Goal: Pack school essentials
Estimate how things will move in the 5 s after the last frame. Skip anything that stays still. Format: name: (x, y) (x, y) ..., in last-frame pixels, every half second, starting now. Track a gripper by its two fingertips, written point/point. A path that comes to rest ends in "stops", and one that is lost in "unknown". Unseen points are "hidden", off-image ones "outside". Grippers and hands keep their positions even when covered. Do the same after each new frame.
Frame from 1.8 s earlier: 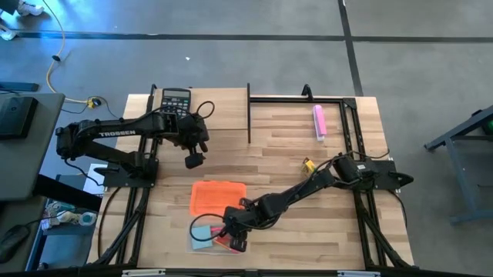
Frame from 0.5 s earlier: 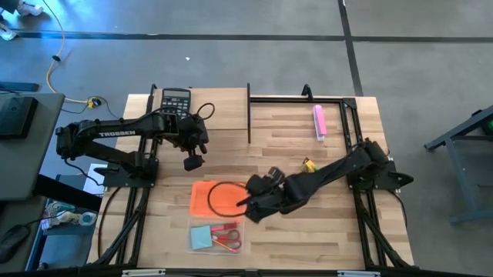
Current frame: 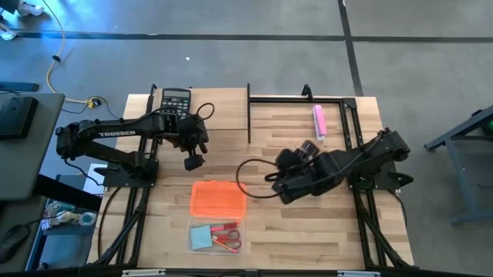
yellow crayon box: hidden hidden (310, 167) (310, 167) (310, 167) (310, 167) (309, 167) (304, 170) (293, 174) (283, 172) (273, 168)
robot's left gripper: (200, 144)/(204, 162) (202, 150)/(206, 168) (220, 155)/(223, 174) (221, 155)/(226, 172) (220, 151)/(227, 167) (220, 150)/(228, 166) (219, 150)/(228, 166) (219, 156)/(226, 172) (210, 173)/(216, 190) (196, 192)/(202, 210) (180, 205)/(189, 222)
robot's right gripper: (278, 167)/(286, 158) (303, 162)/(311, 153) (317, 161)/(325, 155) (313, 170)/(324, 162) (311, 174)/(320, 166) (312, 177)/(321, 170) (312, 177)/(317, 173) (309, 178)/(313, 176) (297, 181)/(300, 178) (283, 179)/(285, 177) (278, 174)/(278, 172)

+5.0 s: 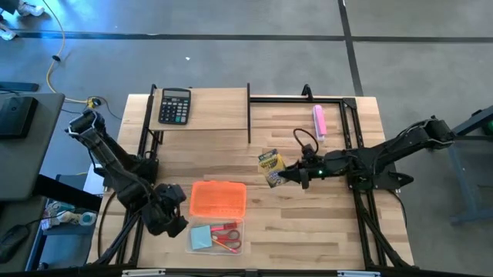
clear pencil box with orange lid: (217, 217) (217, 217) (218, 217) (226, 219) (237, 222) (238, 222) (239, 222) (239, 222) (238, 221) (237, 215) (236, 207)
blue sticky note pad: (201, 237) (201, 237) (202, 237) (208, 239) (219, 240) (219, 239) (220, 239) (220, 239) (220, 238) (220, 233) (220, 226)
red-handled scissors: (226, 239) (226, 239) (228, 239) (235, 241) (245, 244) (246, 244) (246, 244) (246, 244) (246, 243) (245, 237) (245, 228)
pencil with pink eraser cap: (225, 246) (225, 246) (226, 247) (233, 249) (243, 252) (243, 252) (243, 252) (243, 252) (243, 251) (243, 245) (243, 236)
pink marker: (223, 227) (223, 227) (225, 227) (232, 230) (242, 232) (242, 232) (243, 232) (243, 232) (243, 231) (243, 226) (243, 218)
robot's left gripper: (180, 205)/(189, 222) (164, 207)/(180, 219) (168, 209)/(186, 217) (179, 209)/(198, 216) (192, 211)/(211, 216) (190, 201)/(208, 207) (222, 186)/(238, 194) (235, 193)/(250, 202) (236, 192)/(251, 200) (236, 184)/(251, 190) (232, 174)/(248, 180)

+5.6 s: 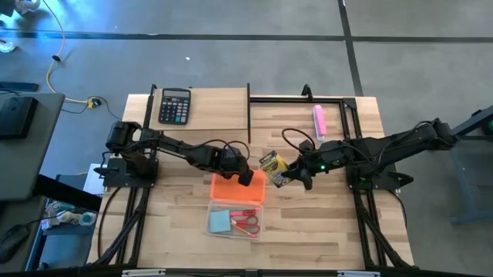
yellow crayon box: (276, 168) (276, 178) (262, 187) (252, 200) (242, 213) (241, 221) (242, 222) (242, 223) (243, 223) (244, 219) (243, 215)
robot's left gripper: (232, 171)/(248, 177) (224, 157)/(240, 165) (209, 144)/(225, 154) (197, 145)/(211, 158) (195, 148)/(208, 162) (196, 151)/(209, 166) stops
robot's right gripper: (281, 175)/(282, 171) (283, 183)/(283, 179) (269, 193)/(269, 189) (250, 198)/(251, 195) (246, 215)/(246, 211) (245, 226)/(245, 223) (245, 225)/(245, 221) (245, 225)/(245, 221) (247, 222)/(248, 216) (246, 218)/(248, 212) (243, 209)/(246, 204)

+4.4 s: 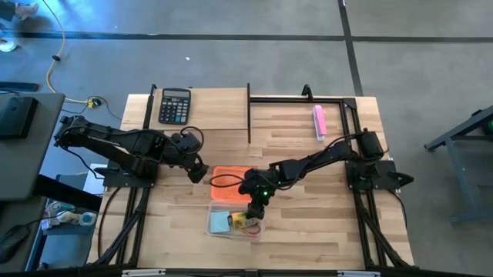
yellow crayon box: (244, 220) (243, 215) (243, 214) (243, 214) (243, 214) (243, 214) (243, 214) (243, 214) (246, 213) (248, 209) (248, 209)
robot's left gripper: (196, 151)/(208, 166) (197, 151)/(208, 166) (195, 163)/(204, 181) (205, 192)/(210, 211) (212, 213)/(214, 221) (220, 232)/(220, 232) (220, 244)/(220, 244) (224, 242)/(224, 242) (233, 237)/(233, 237) (236, 235)/(236, 235) (237, 235)/(237, 235)
robot's right gripper: (247, 219)/(249, 214) (244, 211)/(247, 205) (245, 199)/(249, 194) (247, 194)/(250, 190) (247, 196)/(247, 195) (248, 192)/(248, 192) (248, 194)/(248, 194) (252, 200)/(252, 200) (254, 207)/(254, 207) (254, 200)/(254, 200) (259, 188)/(259, 188)

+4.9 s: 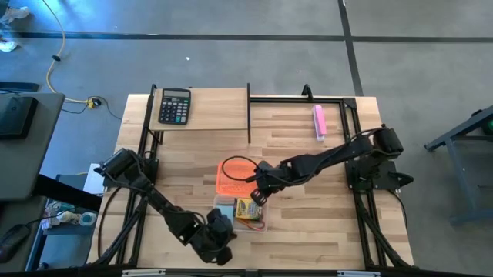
clear pencil box with orange lid: (242, 196) (242, 196) (242, 196) (242, 196) (242, 196) (242, 196) (242, 196) (242, 196) (241, 194) (241, 189) (240, 185)
yellow crayon box: (248, 209) (248, 209) (248, 209) (248, 209) (248, 209) (248, 209) (248, 209) (248, 209) (248, 206) (247, 202) (246, 199)
blue sticky note pad: (223, 215) (223, 215) (223, 215) (223, 215) (223, 215) (223, 215) (223, 215) (223, 215) (223, 213) (222, 208) (221, 204)
red-handled scissors: (250, 219) (250, 219) (250, 219) (250, 219) (250, 219) (250, 219) (250, 219) (250, 219) (250, 217) (248, 213) (247, 209)
pencil with pink eraser cap: (248, 225) (248, 225) (248, 225) (248, 225) (248, 225) (248, 225) (248, 225) (248, 225) (247, 222) (246, 218) (245, 214)
robot's left gripper: (237, 237)/(237, 237) (240, 222)/(240, 222) (230, 190)/(230, 190) (212, 176)/(212, 176) (214, 174)/(214, 175) (215, 165)/(217, 169) (211, 168)/(213, 171) (210, 167)/(212, 170) (210, 166)/(212, 169) (209, 174)/(211, 177) (207, 194)/(207, 197)
robot's right gripper: (258, 191)/(258, 191) (265, 170)/(265, 170) (276, 154)/(276, 154) (281, 151)/(281, 151) (281, 148)/(284, 146) (279, 144)/(283, 139) (265, 159)/(268, 153) (264, 166)/(266, 160) (265, 166)/(266, 163) (265, 163)/(265, 163) (265, 157)/(265, 157)

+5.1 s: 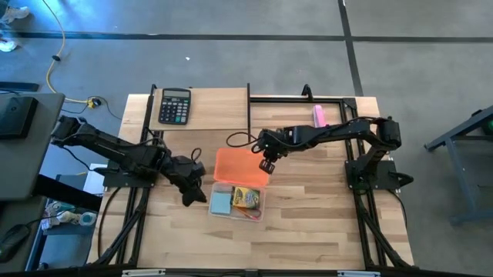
yellow crayon box: (246, 198) (246, 191) (246, 187) (246, 188) (246, 190) (246, 191) (246, 190) (245, 189) (244, 188) (243, 187) (243, 182)
blue sticky note pad: (221, 203) (221, 196) (222, 191) (222, 193) (222, 196) (222, 197) (222, 195) (221, 194) (220, 192) (220, 190) (220, 185)
red-handled scissors: (246, 208) (247, 201) (247, 196) (248, 198) (248, 199) (248, 200) (247, 199) (246, 198) (245, 197) (244, 196) (243, 191)
pencil with pink eraser cap: (245, 213) (245, 206) (245, 201) (246, 202) (246, 204) (246, 205) (245, 203) (244, 203) (243, 202) (242, 201) (240, 195)
robot's left gripper: (206, 198)/(206, 201) (208, 216)/(208, 220) (215, 218)/(216, 221) (220, 214)/(222, 217) (221, 212)/(223, 215) (220, 214)/(221, 218) (220, 207)/(221, 212) (220, 207)/(221, 211) (221, 204)/(223, 208) (222, 202)/(223, 206) (223, 198)/(225, 202)
robot's right gripper: (264, 155)/(264, 155) (263, 147)/(264, 147) (264, 145)/(264, 145) (263, 150)/(263, 149) (261, 147)/(261, 147) (262, 149)/(262, 149) (262, 150)/(262, 150) (261, 153)/(261, 152) (261, 154)/(261, 153) (260, 161)/(261, 158) (257, 166)/(258, 162)

